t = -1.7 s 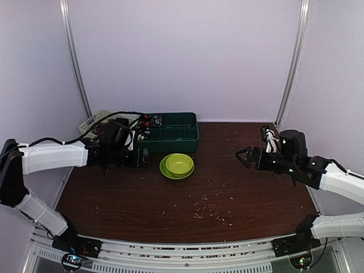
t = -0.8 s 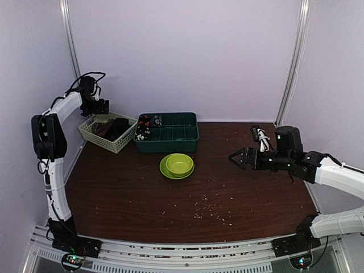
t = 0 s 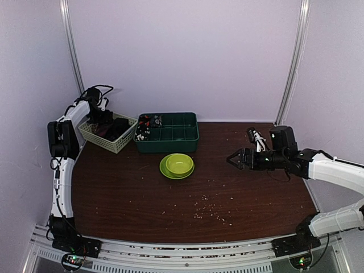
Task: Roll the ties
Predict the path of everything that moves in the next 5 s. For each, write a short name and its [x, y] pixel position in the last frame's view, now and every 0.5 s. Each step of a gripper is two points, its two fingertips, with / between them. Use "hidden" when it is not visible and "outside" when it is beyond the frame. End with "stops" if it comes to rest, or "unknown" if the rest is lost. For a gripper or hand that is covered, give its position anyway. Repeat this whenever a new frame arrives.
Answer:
red and navy striped tie: [109, 130] [104, 122] [99, 114] [93, 106] [97, 119] [103, 139] [104, 144] [102, 143] [99, 117] [105, 92] [129, 103]
brown patterned tie: [98, 129] [98, 122] [97, 116] [98, 110] [108, 114] [116, 126] [116, 131] [114, 130] [111, 129] [109, 131] [108, 131]
robot's left gripper: [102, 122]/[113, 123] [106, 126]/[111, 127] [103, 112]/[104, 112] [90, 66]/[91, 66] [103, 87]/[104, 87] [96, 121]/[111, 121] [89, 133]/[105, 131] [98, 142]/[101, 141] [94, 100]/[94, 100] [95, 51]/[95, 51] [119, 77]/[119, 78]
robot's right gripper: [227, 159]/[242, 161] [228, 157]/[242, 159] [228, 157]/[241, 159] [232, 151]/[243, 154] [232, 152]/[243, 154] [227, 155]/[240, 158] [227, 154]/[239, 157] [228, 153]/[239, 157] stops

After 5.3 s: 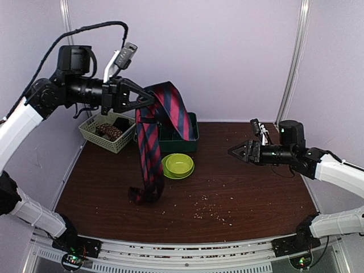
red and navy striped tie: [158, 136] [185, 180] [201, 207] [200, 208] [200, 208] [199, 209] [202, 204] [212, 187] [221, 175] [226, 155] [233, 149]
robot's left gripper: [155, 100]/[155, 100] [216, 158]/[216, 158] [225, 161]/[232, 168] [168, 178]/[176, 190] [182, 183]/[191, 199] [148, 173]/[161, 185] [163, 188]/[172, 202] [186, 172]/[199, 188] [211, 177]/[231, 197] [201, 164]/[219, 173] [177, 162]/[180, 164]
robot's right gripper: [229, 151]/[239, 154] [243, 150]/[258, 153] [250, 159]/[266, 160] [234, 175]/[250, 170] [227, 176]/[243, 164] [232, 183]/[241, 174] [240, 179]/[240, 179] [241, 145]/[241, 145] [234, 135]/[234, 135] [239, 121]/[239, 121] [278, 100]/[278, 100]

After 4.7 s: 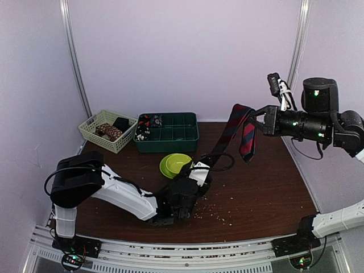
red and navy striped tie: [227, 147] [236, 151] [223, 167] [206, 186] [202, 193] [206, 193] [201, 197] [194, 201] [199, 201] stops
robot's left gripper: [193, 162]/[208, 168] [170, 158]/[170, 159] [152, 166]/[153, 166] [151, 182]/[152, 183] [153, 194]/[157, 205] [165, 211]/[167, 219] [143, 188]/[143, 188] [126, 187]/[126, 187] [130, 195]/[131, 195] [126, 152]/[137, 168] [131, 140]/[144, 154]
robot's right gripper: [248, 116]/[248, 116] [286, 100]/[286, 100] [285, 129]/[285, 129] [257, 167]/[257, 167] [255, 172]/[255, 172] [255, 171]/[255, 171] [261, 180]/[261, 180] [257, 202]/[257, 202] [251, 187]/[258, 194] [252, 177]/[261, 181] [240, 191]/[248, 192]

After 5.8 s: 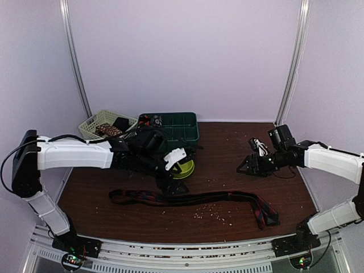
red and navy striped tie: [200, 200] [201, 201] [201, 203] [193, 200] [188, 197] [188, 197] [187, 196] [181, 194] stops
robot's left gripper: [181, 172]/[188, 191] [197, 185]/[202, 204] [196, 205]/[196, 206] [182, 202]/[183, 202] [173, 190]/[179, 198] [156, 150]/[171, 165] [134, 132]/[154, 143] [133, 140]/[153, 152] [132, 144]/[152, 156] stops
robot's right gripper: [237, 171]/[245, 173] [238, 178]/[246, 179] [244, 181]/[251, 182] [243, 184]/[248, 185] [249, 194]/[258, 195] [258, 200]/[269, 202] [259, 205]/[263, 206] [257, 187]/[257, 187] [257, 193]/[259, 193] [252, 190]/[260, 189] [252, 201]/[261, 202]

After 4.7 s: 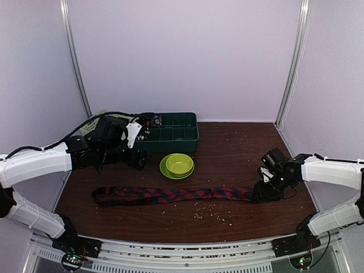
red and navy striped tie: [180, 195] [179, 195] [179, 195] [179, 195] [179, 195] [192, 194] [206, 193] [208, 193] [208, 193] [211, 191] [212, 190]
robot's left gripper: [132, 143]/[152, 156] [133, 144]/[152, 156] [132, 147]/[151, 160] [129, 158]/[147, 169] [127, 166]/[144, 175] [130, 166]/[147, 175] [139, 173]/[150, 183] [139, 190]/[142, 201] [137, 199]/[138, 204] [133, 182]/[133, 183] [128, 184]/[129, 184]
robot's right gripper: [252, 199]/[263, 199] [253, 200]/[255, 200] [249, 184]/[249, 184] [250, 185]/[259, 185] [214, 188]/[223, 188] [227, 190]/[236, 192] [252, 188]/[261, 191] [236, 177]/[245, 177] [233, 175]/[241, 176] [232, 177]/[240, 178] [234, 183]/[242, 183]

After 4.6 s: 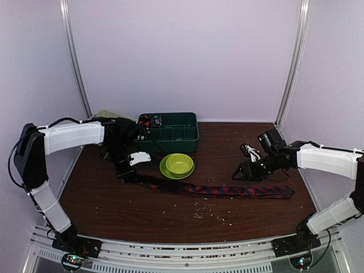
red and navy striped tie: [212, 191] [212, 190] [195, 186] [174, 185] [174, 185] [174, 185] [182, 186] [206, 189] [208, 189] stops
robot's left gripper: [133, 181]/[134, 182] [127, 183]/[128, 184] [112, 137]/[122, 155] [98, 120]/[116, 134] [103, 130]/[121, 140] [108, 134]/[125, 144] [109, 135]/[126, 144] [121, 148]/[131, 157] [121, 172]/[129, 188] [127, 176]/[131, 193] [131, 190]/[131, 191]
robot's right gripper: [232, 178]/[240, 178] [234, 183]/[242, 183] [239, 172]/[251, 171] [226, 159]/[240, 156] [197, 192]/[209, 180] [183, 192]/[193, 178] [194, 198]/[199, 189] [234, 201]/[237, 192] [236, 183]/[242, 169] [226, 147]/[244, 129] [211, 164]/[222, 145]

